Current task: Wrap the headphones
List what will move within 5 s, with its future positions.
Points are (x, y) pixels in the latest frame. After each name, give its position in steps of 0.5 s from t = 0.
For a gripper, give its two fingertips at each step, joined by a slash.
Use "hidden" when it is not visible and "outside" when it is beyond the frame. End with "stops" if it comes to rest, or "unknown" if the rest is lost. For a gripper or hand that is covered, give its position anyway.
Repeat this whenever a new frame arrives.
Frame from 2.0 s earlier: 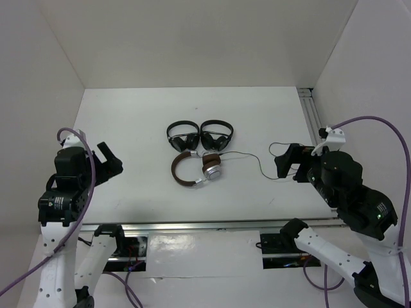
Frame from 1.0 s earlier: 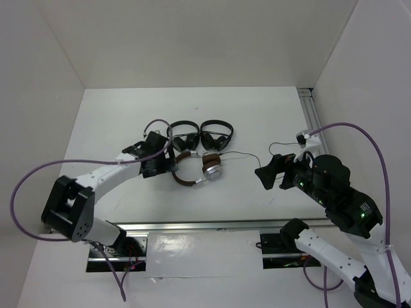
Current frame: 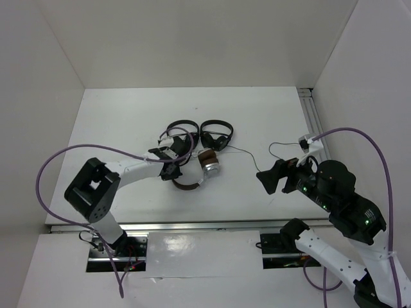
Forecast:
brown and silver headphones with cable: (195, 169) (182, 139) (163, 131) (160, 140) (166, 143) (168, 156) (195, 182) (202, 215) (202, 216) (202, 212) (201, 208)
robot's left gripper: (172, 176)/(172, 176) (167, 152)/(167, 152) (121, 130)/(122, 130) (122, 139)/(122, 139) (132, 141)/(132, 141) (135, 150)/(136, 150) (171, 164)/(171, 164) (185, 185)/(185, 185) (190, 191)/(190, 191) (188, 181)/(188, 182) (181, 174)/(181, 174)
robot's right gripper: (257, 172)/(278, 166) (254, 166)/(273, 156) (230, 164)/(245, 151) (221, 155)/(234, 144) (213, 150)/(215, 148) (232, 148)/(232, 148) (226, 151)/(226, 151) (218, 167)/(218, 167) (214, 177)/(214, 177) (212, 184)/(212, 182) (210, 184)/(211, 182)

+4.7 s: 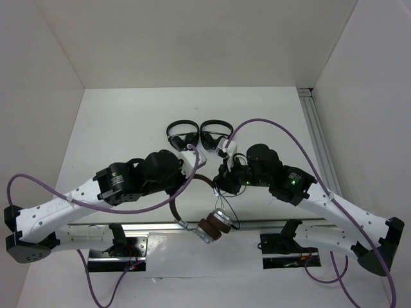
brown and silver headphones with cable: (201, 210) (200, 207) (200, 204) (195, 195) (182, 175) (168, 155) (157, 143) (156, 145) (171, 160) (184, 179) (191, 190)
robot's left gripper: (186, 180)/(186, 180) (186, 174)/(186, 174) (184, 173)/(184, 173) (181, 168)/(181, 168) (176, 162)/(176, 163) (151, 148)/(151, 148) (122, 144)/(122, 144) (118, 147)/(118, 147) (137, 156)/(137, 156) (155, 171)/(155, 171) (165, 180)/(165, 180)
robot's right gripper: (211, 184)/(212, 183) (210, 183)/(211, 182) (211, 181)/(211, 181) (205, 183)/(206, 181) (191, 190)/(192, 186) (178, 198)/(179, 195) (173, 208)/(173, 208) (162, 232)/(162, 232) (170, 224)/(170, 224) (190, 203)/(190, 203) (213, 175)/(215, 174)

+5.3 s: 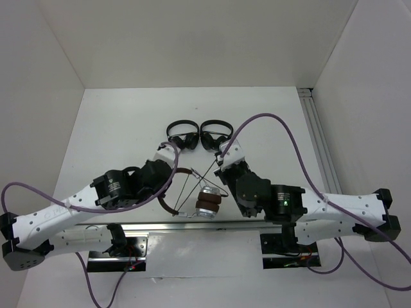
brown and silver headphones with cable: (191, 194) (195, 195) (194, 202) (189, 191) (189, 179) (185, 171) (177, 160) (170, 151) (166, 146) (163, 139) (178, 165)
robot's left gripper: (164, 180)/(164, 180) (171, 181)/(171, 181) (171, 184)/(171, 184) (162, 173)/(162, 173) (160, 161)/(160, 161) (155, 159)/(155, 159) (144, 153)/(144, 153) (135, 150)/(136, 149) (131, 146)/(131, 146) (128, 144)/(128, 144) (152, 161)/(152, 161)
robot's right gripper: (222, 151)/(222, 151) (220, 139)/(220, 139) (207, 148)/(207, 148) (193, 161)/(193, 161) (181, 165)/(181, 164) (180, 165)/(180, 165) (176, 185)/(176, 185) (178, 191)/(178, 191) (180, 202)/(180, 202) (170, 228)/(170, 228) (173, 208)/(173, 208)

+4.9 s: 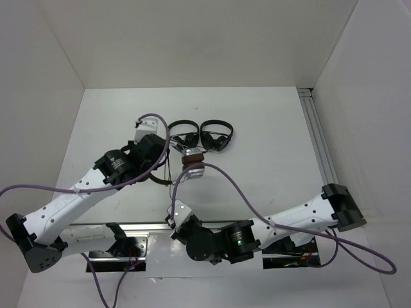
brown and silver headphones with cable: (176, 162) (193, 189) (195, 216) (193, 220) (191, 221) (189, 210) (184, 202) (185, 183) (173, 164) (144, 134) (132, 124)
robot's left gripper: (146, 157)/(146, 157) (170, 174)/(170, 175) (177, 194)/(177, 194) (182, 200)/(183, 200) (177, 193)/(177, 193) (169, 182)/(169, 182) (162, 176)/(162, 176) (157, 166)/(157, 167) (139, 160)/(139, 160) (115, 143)/(115, 143) (107, 139)/(107, 139)
robot's right gripper: (169, 215)/(169, 215) (194, 195)/(194, 195) (213, 186)/(213, 186) (216, 178)/(216, 178) (213, 177)/(214, 175) (208, 180)/(211, 177) (203, 184)/(213, 172) (208, 185)/(223, 173) (235, 166)/(256, 166) (241, 166)/(262, 169) (230, 171)/(251, 172)

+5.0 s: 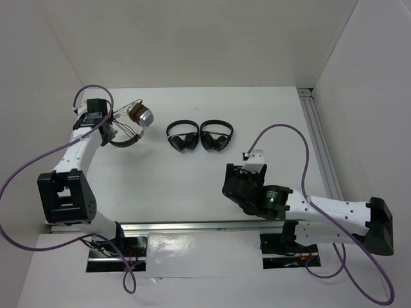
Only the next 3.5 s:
brown and silver headphones with cable: (131, 123) (133, 116) (138, 99) (139, 107) stops
robot's left gripper: (108, 139)/(108, 139) (111, 135)/(111, 135) (119, 112)/(119, 112) (119, 120)/(121, 119) (112, 125)/(127, 115) (89, 125)/(105, 109) (114, 171)/(133, 165) (117, 181)/(137, 177)
robot's right gripper: (229, 172)/(249, 172) (226, 177)/(246, 176) (222, 182)/(242, 180) (219, 187)/(238, 183) (218, 188)/(238, 184) (218, 171)/(241, 168) (252, 170)/(274, 167) (260, 176)/(279, 173)

